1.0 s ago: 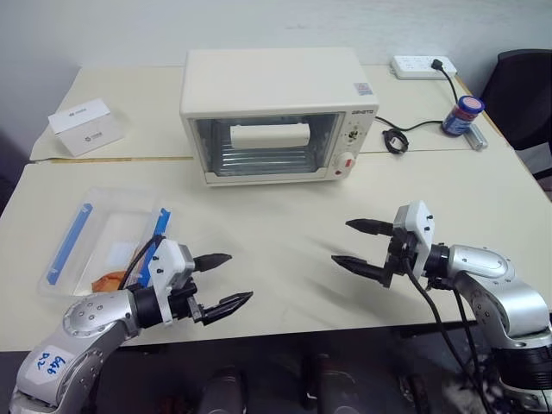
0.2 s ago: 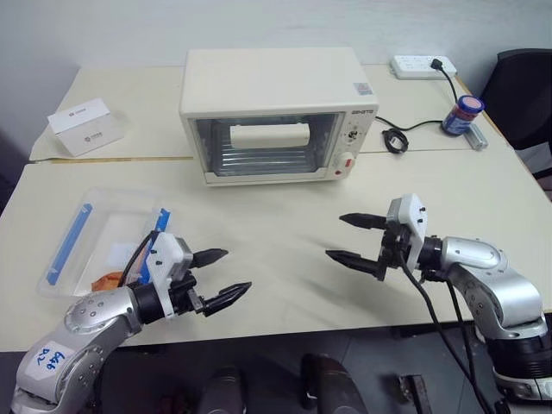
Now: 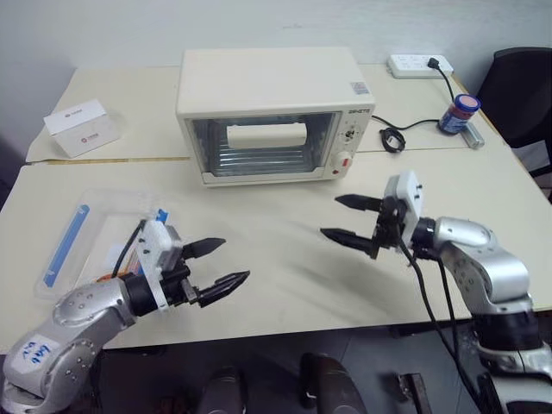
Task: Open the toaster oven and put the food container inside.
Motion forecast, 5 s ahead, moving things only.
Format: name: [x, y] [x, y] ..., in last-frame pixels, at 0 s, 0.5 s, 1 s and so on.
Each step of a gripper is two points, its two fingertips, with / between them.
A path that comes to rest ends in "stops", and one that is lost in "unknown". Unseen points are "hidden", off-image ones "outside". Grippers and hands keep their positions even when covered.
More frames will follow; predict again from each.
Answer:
glass toaster oven door with white handle: [266, 147] [266, 147] [261, 161] [265, 180] [268, 192] [270, 212] stops
clear plastic food container with blue latches: [106, 246] [106, 246] [106, 246] [106, 246] [106, 246] [106, 246] [106, 246] [108, 246] [114, 242] [115, 221] [115, 199]
left gripper: [226, 240]/[250, 272] [166, 166]/[191, 207] [163, 160]/[188, 198] [179, 120]/[193, 139] [220, 171]/[223, 177] [223, 205]/[227, 210] [161, 181]/[178, 187] [29, 255]/[81, 249] [51, 269]/[66, 269] [57, 240]/[67, 242] [62, 212]/[69, 215]
right gripper: [335, 198]/[319, 229] [304, 146]/[285, 173] [292, 165]/[280, 198] [295, 187]/[280, 221] [313, 195]/[298, 231] [346, 199]/[336, 243] [325, 176]/[325, 224] [302, 185]/[315, 230] [304, 192]/[315, 237] [317, 190]/[323, 235] [331, 188]/[331, 232]

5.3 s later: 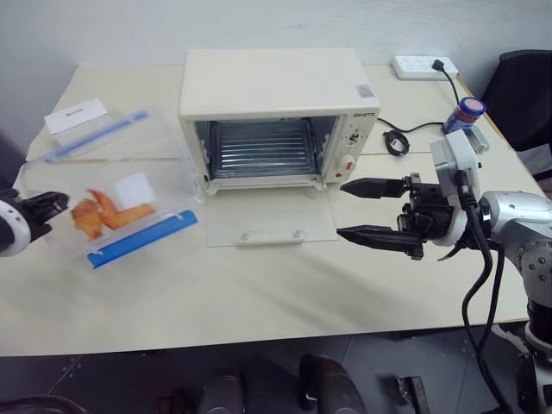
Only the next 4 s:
glass toaster oven door with white handle: [270, 212] [270, 212] [270, 212] [270, 212] [270, 212] [262, 213] [260, 213] [260, 190] [260, 152]
clear plastic food container with blue latches: [116, 186] [225, 196] [264, 201] [265, 198] [264, 192] [255, 147] [251, 141] [254, 141] [258, 141]
left gripper: [66, 195]/[70, 199] [181, 187]/[184, 191] [220, 164]/[223, 169] [227, 179]/[230, 183] [238, 228]/[241, 232] [218, 174]/[222, 179] [181, 159]/[188, 186] [162, 152]/[173, 193] [153, 141]/[169, 182]
right gripper: [339, 187]/[336, 231] [361, 191]/[350, 231] [374, 198]/[360, 235] [346, 212]/[337, 235] [293, 229]/[292, 232] [305, 195]/[304, 198] [321, 235]/[320, 238] [333, 231]/[331, 235] [347, 185]/[345, 189]

